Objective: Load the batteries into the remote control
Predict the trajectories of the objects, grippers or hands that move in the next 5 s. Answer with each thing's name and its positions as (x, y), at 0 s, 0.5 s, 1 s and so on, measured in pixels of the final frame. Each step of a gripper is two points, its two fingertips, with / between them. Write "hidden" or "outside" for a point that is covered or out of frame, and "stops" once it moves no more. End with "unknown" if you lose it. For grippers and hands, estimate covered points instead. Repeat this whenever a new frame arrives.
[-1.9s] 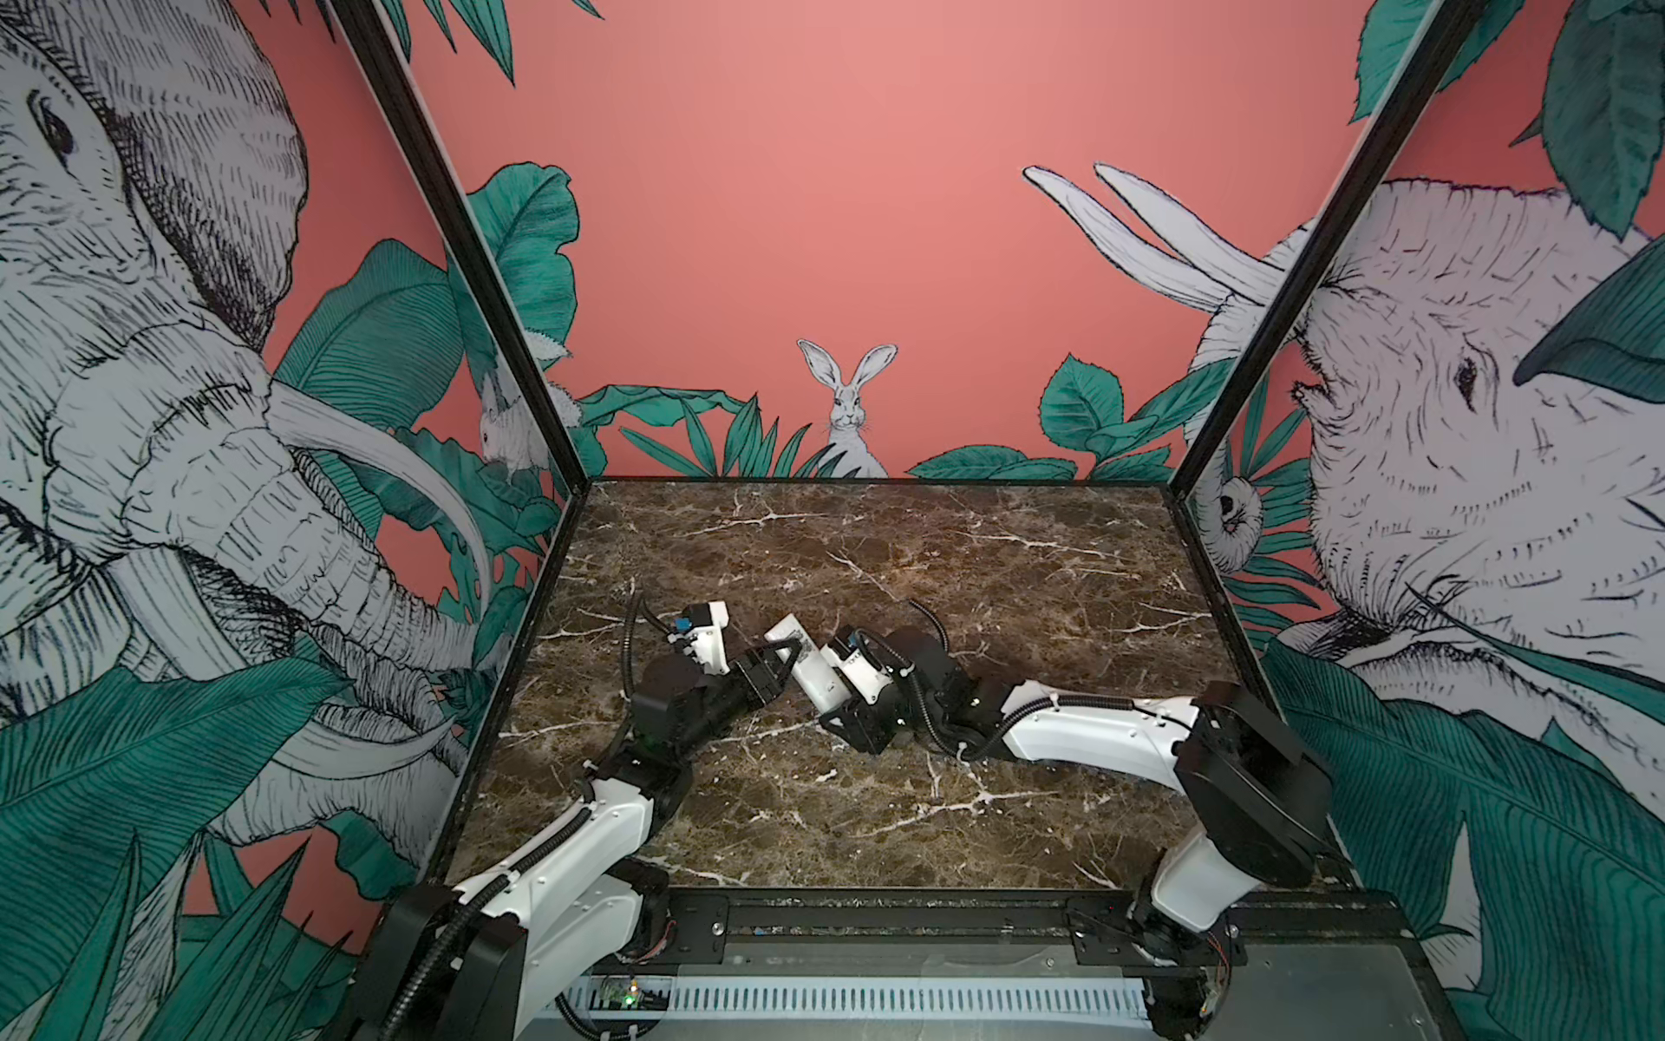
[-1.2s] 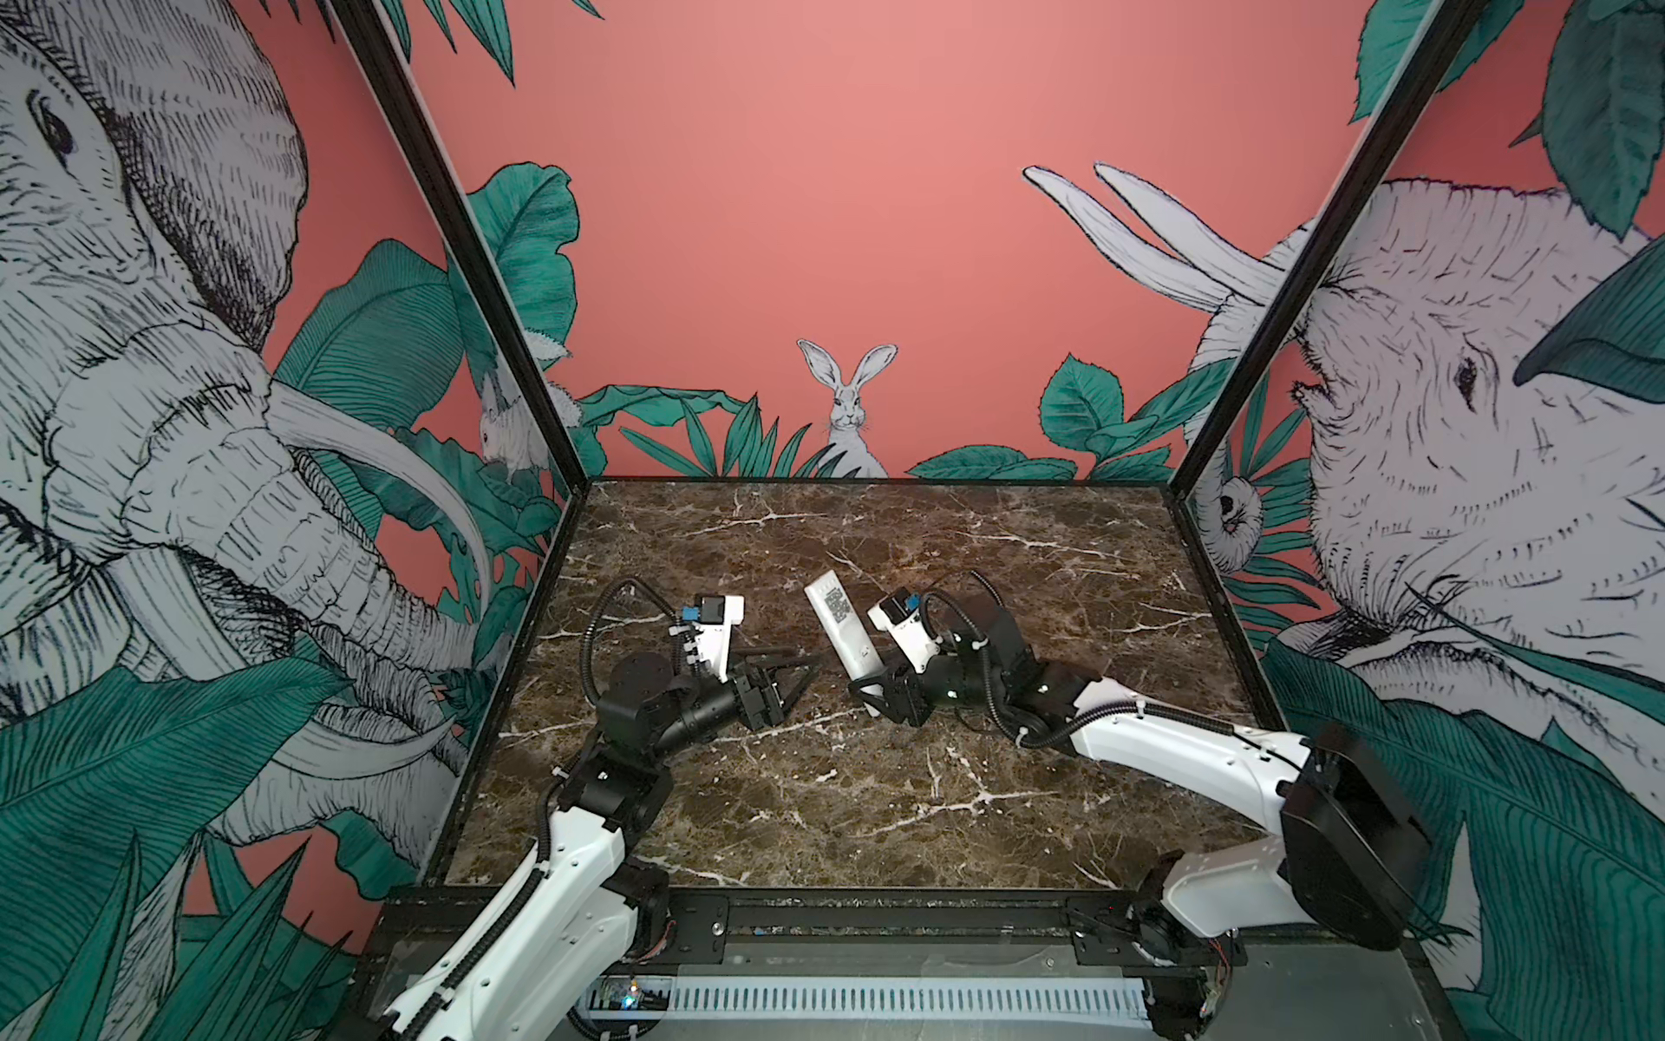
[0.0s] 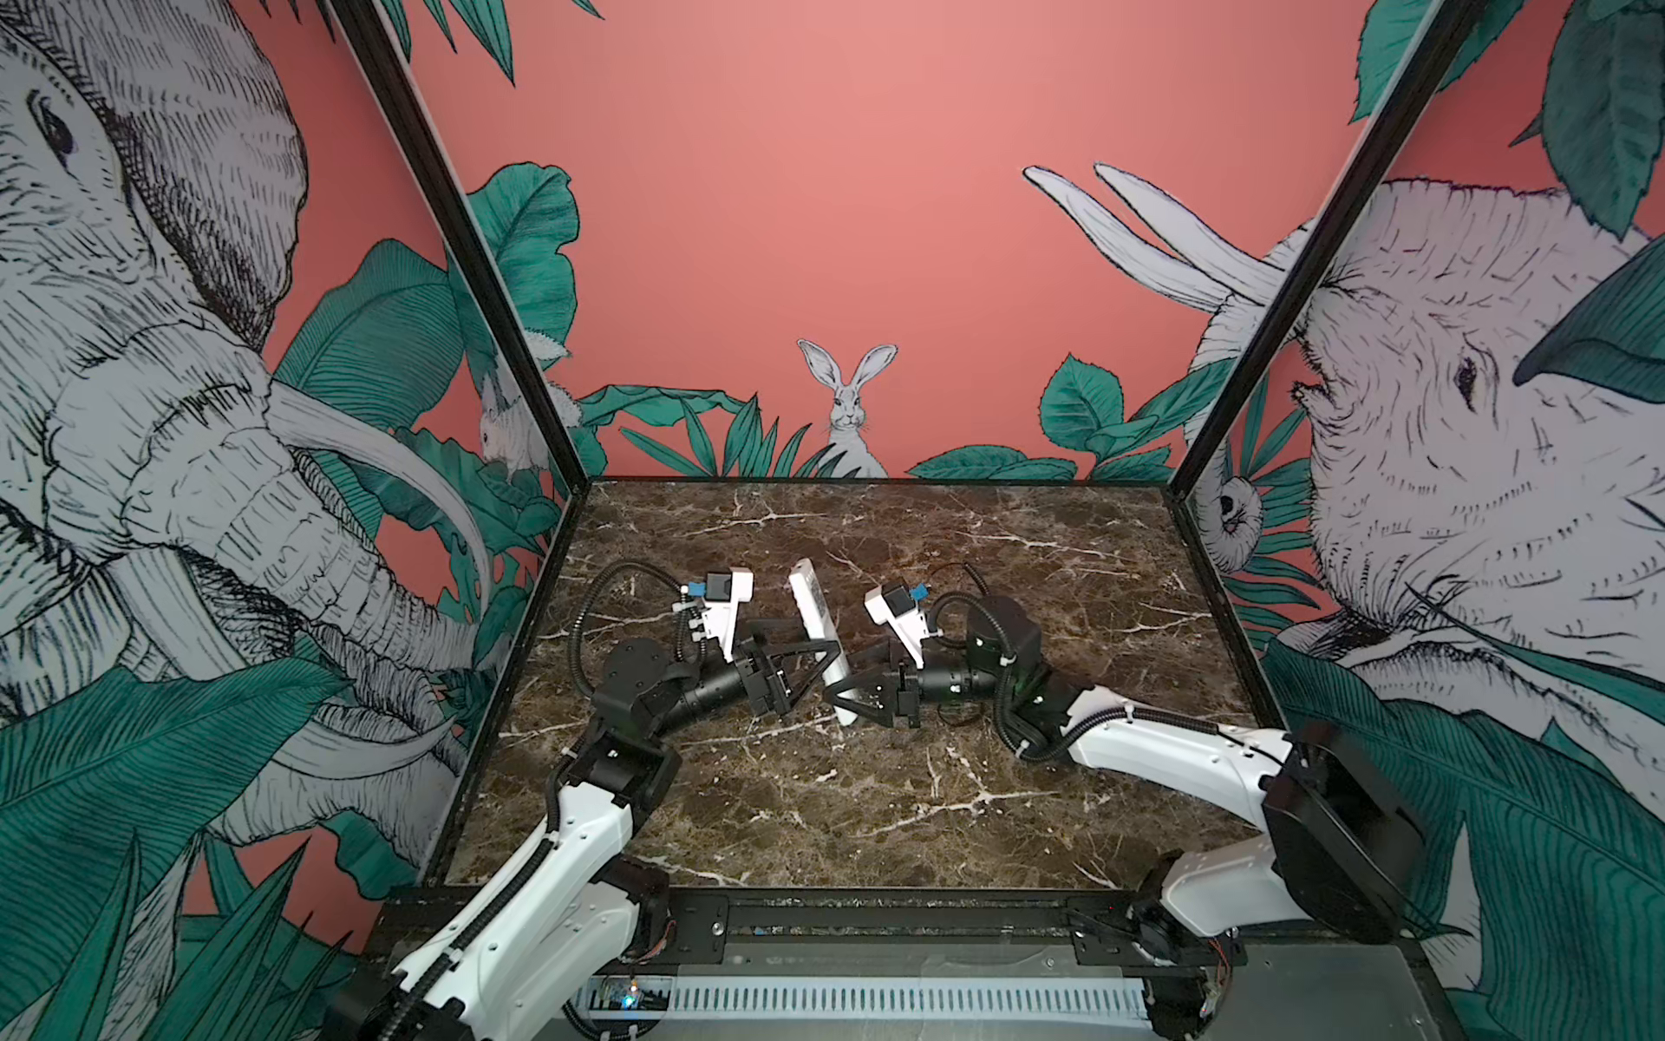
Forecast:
white remote control: (822, 643) (822, 648) (822, 650) (811, 659) (796, 669) (770, 691) (770, 716) (781, 731) stops
robot's left gripper: (816, 624)/(837, 646) (825, 628)/(834, 639) (823, 627)/(833, 637) (807, 625)/(823, 631) (787, 652)/(811, 651) (758, 677)/(788, 675) (758, 697)/(788, 695) (771, 711)/(801, 710) (774, 712)/(803, 710) (775, 710)/(804, 708) (787, 707)/(795, 706)
robot's right gripper: (828, 695)/(830, 677) (830, 704)/(830, 686) (829, 704)/(830, 685) (832, 711)/(841, 675) (852, 711)/(874, 670) (869, 706)/(904, 666) (877, 704)/(917, 666) stops

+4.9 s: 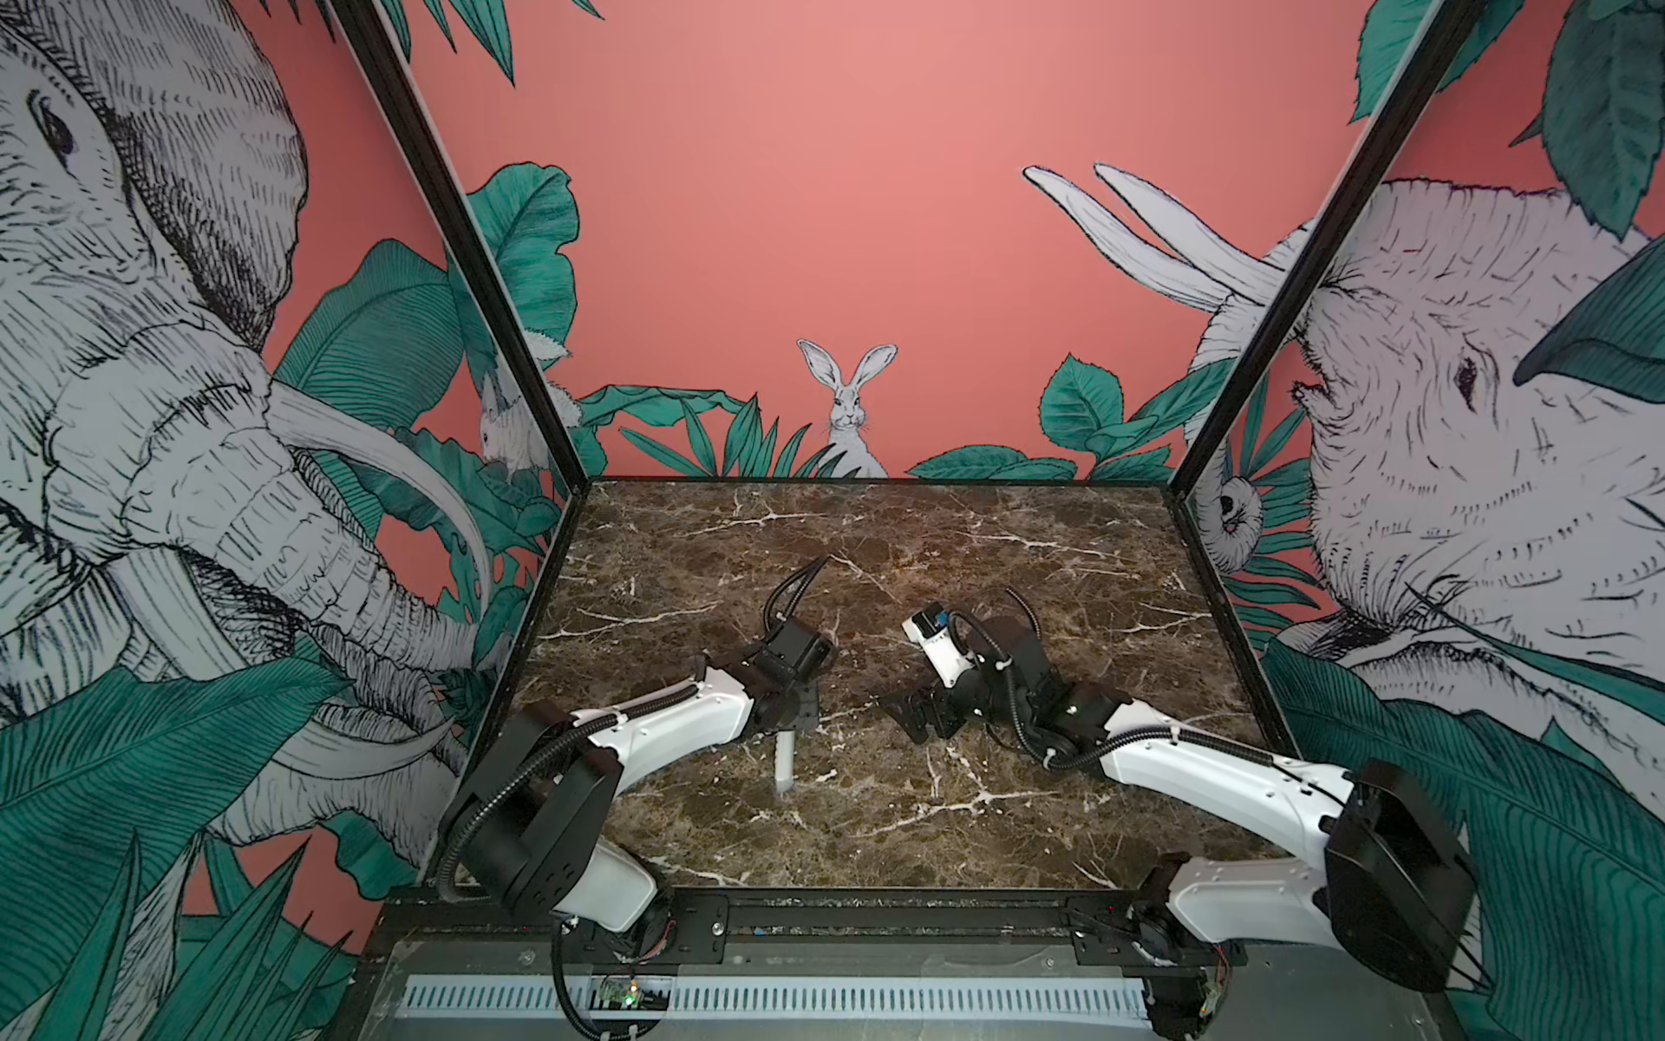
robot's left gripper: (787, 708)/(795, 707) (786, 706)/(796, 706) (791, 709)/(809, 708) (797, 707)/(819, 707) (798, 707)/(822, 706) (789, 686)/(812, 686) (675, 660)/(744, 658) (612, 678)/(683, 672) (623, 672)/(686, 677) (625, 636)/(689, 633) (641, 620)/(704, 622)
robot's right gripper: (881, 700)/(922, 666) (881, 700)/(922, 666) (881, 699)/(923, 666) (885, 702)/(926, 668) (890, 699)/(933, 665) (921, 684)/(972, 652) (1011, 667)/(1075, 652) (1089, 663)/(1161, 666) (1090, 670)/(1160, 670) (1072, 648)/(1140, 645) (1068, 635)/(1134, 635)

